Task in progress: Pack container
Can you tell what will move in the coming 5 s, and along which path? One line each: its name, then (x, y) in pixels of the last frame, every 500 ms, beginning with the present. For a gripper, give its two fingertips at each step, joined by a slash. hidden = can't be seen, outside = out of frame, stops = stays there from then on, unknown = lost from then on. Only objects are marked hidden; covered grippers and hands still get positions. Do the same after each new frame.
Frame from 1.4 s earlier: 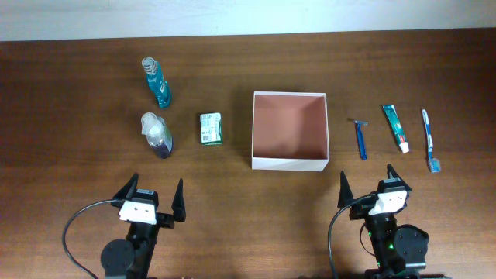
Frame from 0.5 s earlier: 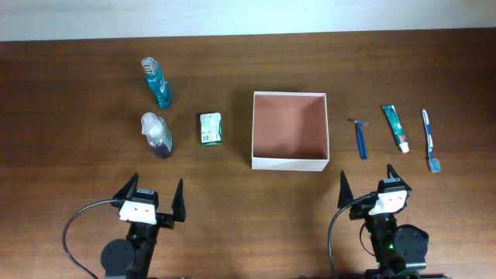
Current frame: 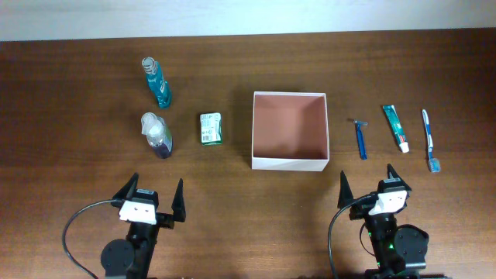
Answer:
robot's left gripper: (139, 174)/(180, 179) (139, 174)/(180, 179) (130, 169)/(174, 173) (118, 159)/(167, 165) (118, 78)/(168, 92) (119, 57)/(163, 56) (126, 49)/(166, 50) (131, 62)/(169, 62) (139, 77)/(174, 77) (138, 71)/(174, 72) (149, 73)/(163, 74)

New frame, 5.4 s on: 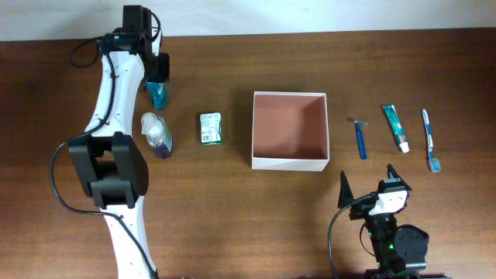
teal mouthwash bottle: (155, 84) (188, 48) (262, 59) (274, 95) (263, 102) (257, 106) (257, 106) (258, 112) (257, 134) (257, 139) (257, 139)
robot's left gripper: (150, 75)/(161, 75) (167, 29)/(180, 29) (251, 40)/(265, 46) (269, 78)/(282, 82) (255, 89)/(268, 91) (251, 87)/(265, 89) (251, 88)/(265, 90) (248, 87)/(268, 90) (252, 87)/(264, 88) (240, 77)/(274, 84) (227, 76)/(268, 84)

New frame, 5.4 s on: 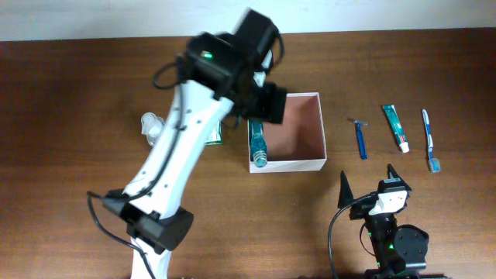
teal mouthwash bottle: (257, 139) (257, 139) (257, 139) (257, 139) (257, 139) (257, 139) (257, 139) (257, 139) (257, 139) (256, 134) (256, 125)
robot's left gripper: (239, 113)/(279, 117) (230, 156)/(271, 153) (238, 159)/(278, 156) (243, 162)/(271, 160) (243, 161)/(272, 159) (244, 160)/(273, 158) (246, 159)/(271, 157) (249, 160)/(268, 159) (254, 160)/(263, 159) (252, 154)/(262, 154) (252, 136)/(262, 135)

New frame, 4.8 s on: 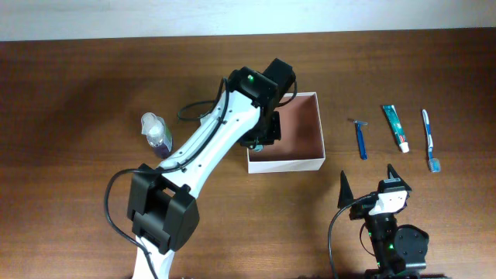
teal mouthwash bottle: (256, 128) (255, 122) (254, 118) (254, 115) (255, 121) (255, 124) (255, 124) (255, 124) hidden hidden hidden
robot's left gripper: (252, 144)/(263, 143) (251, 124)/(262, 123) (248, 116)/(259, 116) (249, 94)/(260, 94) (250, 84)/(265, 84) (245, 66)/(248, 66) (221, 87)/(221, 87) (239, 123)/(239, 123) (272, 139)/(272, 139) (268, 145)/(268, 145) (265, 148)/(265, 148)

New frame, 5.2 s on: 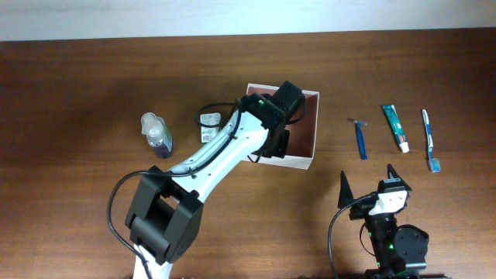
robot's left gripper: (265, 150)/(265, 150) (266, 155)/(266, 155) (275, 146)/(275, 146) (289, 122)/(289, 122) (235, 72)/(255, 76) (184, 79)/(195, 78) (170, 95)/(211, 91) (189, 98)/(190, 98) (191, 104)/(191, 104) stops
robot's right gripper: (344, 172)/(384, 166) (344, 172)/(384, 166) (344, 172)/(384, 166) (344, 172)/(384, 166) (338, 174)/(377, 165) (344, 167)/(383, 164) (341, 128)/(379, 125) (330, 105)/(345, 106) (330, 108)/(335, 109) (316, 104)/(320, 104) (315, 103)/(319, 104)

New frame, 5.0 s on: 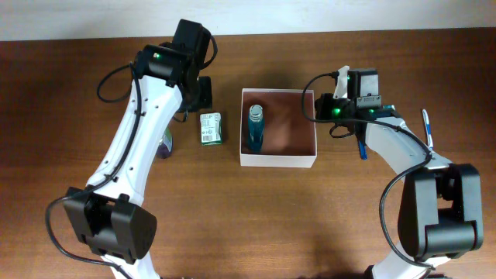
robot's left gripper: (191, 104)/(191, 104) (191, 105)/(191, 105) (190, 105)/(191, 105) (190, 105)/(191, 105) (190, 105)/(191, 105) (190, 105)/(192, 105) (190, 105)/(192, 105) (192, 107)/(193, 107) (181, 105)/(214, 102) (181, 104)/(215, 102) (208, 110)/(242, 115)
robot's right gripper: (315, 103)/(319, 104) (310, 102)/(314, 103) (317, 111)/(318, 111) (319, 130)/(319, 130) (314, 134)/(314, 134) (314, 133)/(316, 133) (310, 133)/(312, 134) (325, 124)/(342, 134) (339, 114)/(360, 132) (366, 107)/(397, 123) (404, 125)/(443, 144)

